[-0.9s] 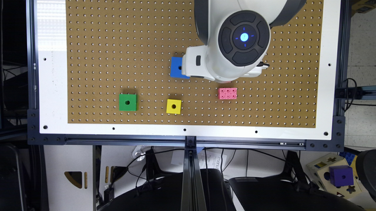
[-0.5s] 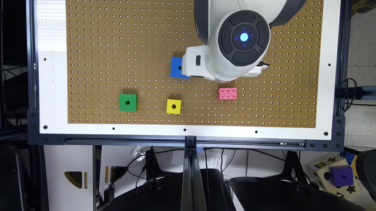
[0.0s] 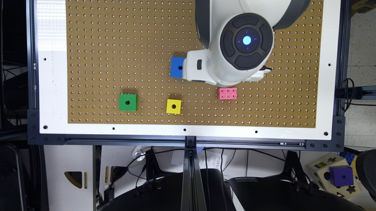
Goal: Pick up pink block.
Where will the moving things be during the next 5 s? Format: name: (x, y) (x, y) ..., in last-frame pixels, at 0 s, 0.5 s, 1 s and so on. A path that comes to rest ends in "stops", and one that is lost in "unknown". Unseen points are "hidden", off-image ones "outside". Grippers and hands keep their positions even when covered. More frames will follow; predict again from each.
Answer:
gripper: (215, 79) (221, 89) (230, 88) (229, 88) (228, 88) (231, 98) stops

